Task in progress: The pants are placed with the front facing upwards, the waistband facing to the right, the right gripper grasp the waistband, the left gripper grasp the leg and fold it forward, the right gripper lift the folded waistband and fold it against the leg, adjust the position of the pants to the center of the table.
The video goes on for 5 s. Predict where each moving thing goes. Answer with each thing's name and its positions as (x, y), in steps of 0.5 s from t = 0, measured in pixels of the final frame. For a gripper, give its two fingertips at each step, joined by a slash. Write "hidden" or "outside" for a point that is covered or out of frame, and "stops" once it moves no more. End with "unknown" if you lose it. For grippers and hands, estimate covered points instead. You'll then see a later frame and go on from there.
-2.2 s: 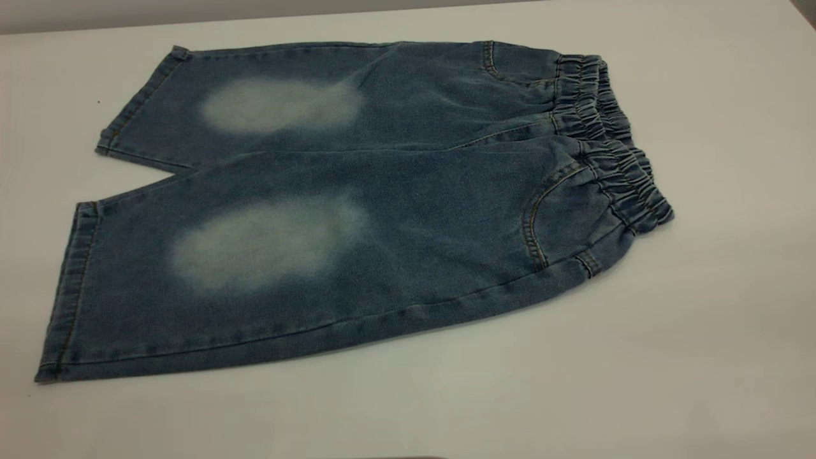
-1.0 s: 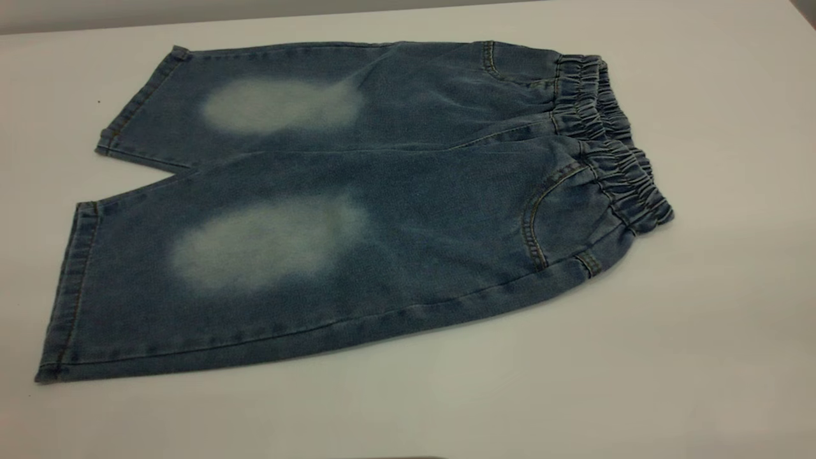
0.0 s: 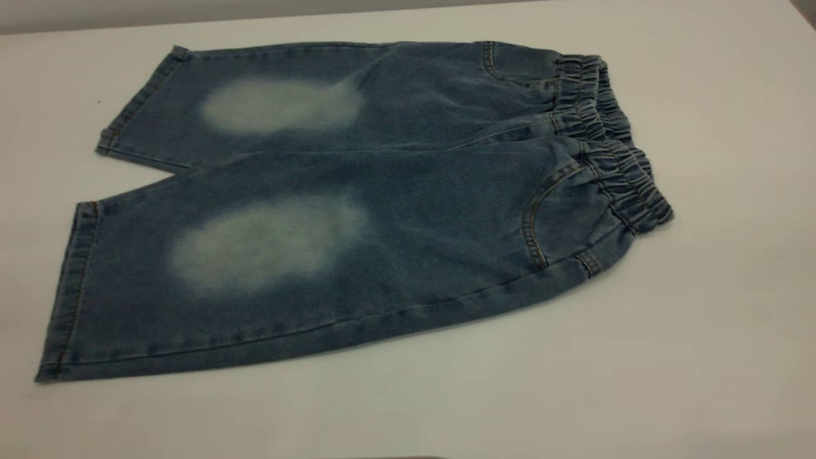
blue denim pants: (344, 190) (344, 190) (344, 190) (344, 190) (344, 190) (338, 189) (329, 187) (318, 185) (323, 186) (333, 189) (332, 189)
robot's right gripper: outside outside (714, 102)/(770, 130) (649, 164)/(693, 194) (635, 185)/(676, 214) (609, 180)/(644, 211) (571, 115)/(586, 146) (571, 109)/(586, 142) (571, 107)/(587, 142) (599, 158)/(621, 182) (611, 174)/(612, 175)

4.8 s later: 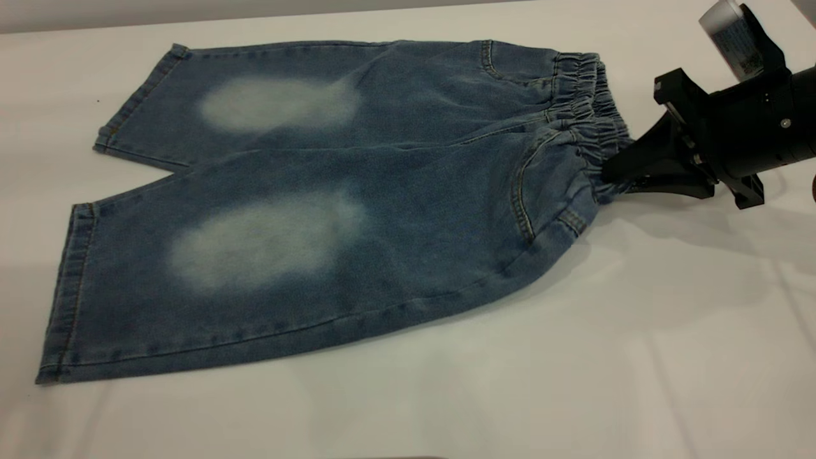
blue denim pants: (333, 189) (332, 188) (331, 188) (330, 187) (328, 187) (331, 178) (335, 142) (344, 133) (380, 107) (387, 98) (393, 101)
robot's left gripper: outside outside/(16, 177) outside/(71, 313) (20, 353)/(88, 341) (54, 350)/(61, 348) outside outside (34, 23)/(39, 22) outside outside (169, 2)/(174, 3)
robot's right gripper: (609, 173)/(611, 175) (615, 137)/(617, 139) (615, 137)/(617, 138) (615, 137)/(617, 138) (616, 136)/(617, 138) (630, 106)/(632, 108) (652, 58)/(655, 59) (656, 72)/(658, 73) (636, 32)/(638, 34) (628, 46)/(631, 47) (636, 48)/(642, 51)

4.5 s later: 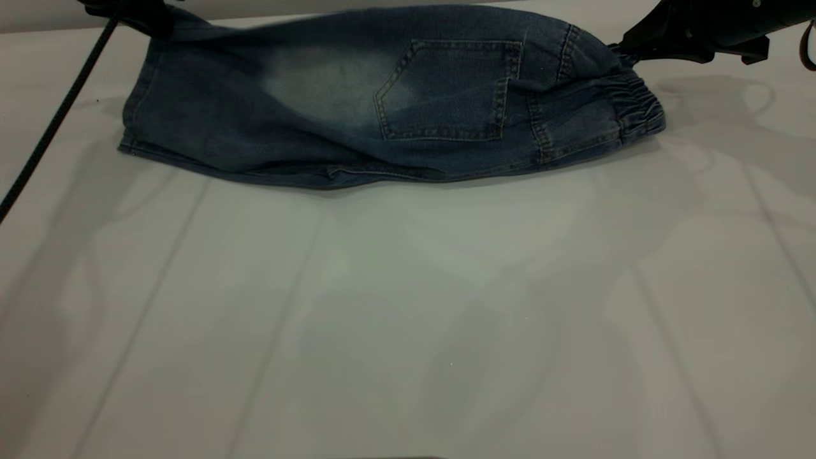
robot's left gripper: outside (168, 1)/(174, 2) outside (172, 5)/(216, 13) (227, 6)/(270, 16) outside/(316, 8) (318, 19)/(360, 32) (380, 58)/(420, 72) (438, 76)/(477, 92) (320, 20)/(359, 39) (263, 83)/(301, 99)
robot's right gripper: (629, 47)/(631, 48) (636, 48)/(643, 51) (629, 12)/(671, 39) (677, 38)/(712, 78) (643, 91)/(672, 133) (631, 70)/(655, 112) (607, 83)/(614, 97) (599, 4)/(600, 8) outside outside outside

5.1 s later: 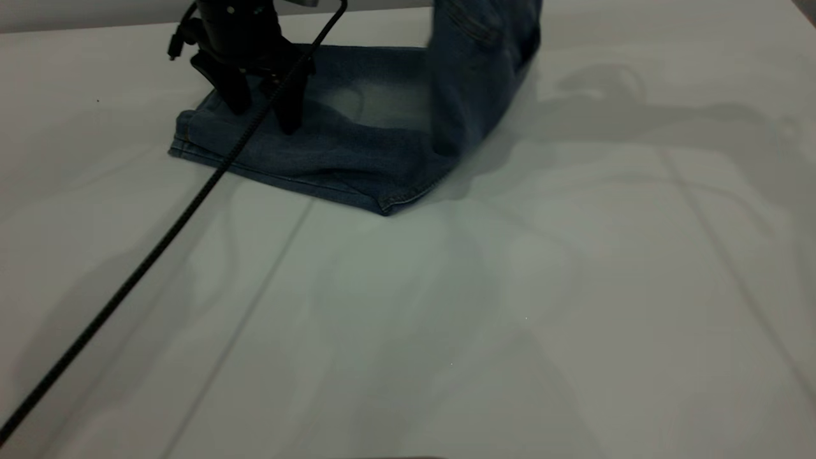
blue denim pants: (390, 102) (371, 104) (351, 107) (335, 112) (333, 115) (334, 115) (335, 115) (336, 115) (367, 110) (382, 109) (381, 110)
robot's left gripper: (267, 88)/(305, 104) (278, 72)/(315, 90) outside outside outside outside (302, 80)/(316, 106) (317, 101)/(347, 120) (376, 96)/(417, 108) (354, 32)/(396, 52) outside
robot's right gripper: outside outside outside (257, 23)/(275, 32) outside/(295, 25) outside/(535, 18) outside/(560, 20) outside/(560, 20) outside/(582, 13) outside outside

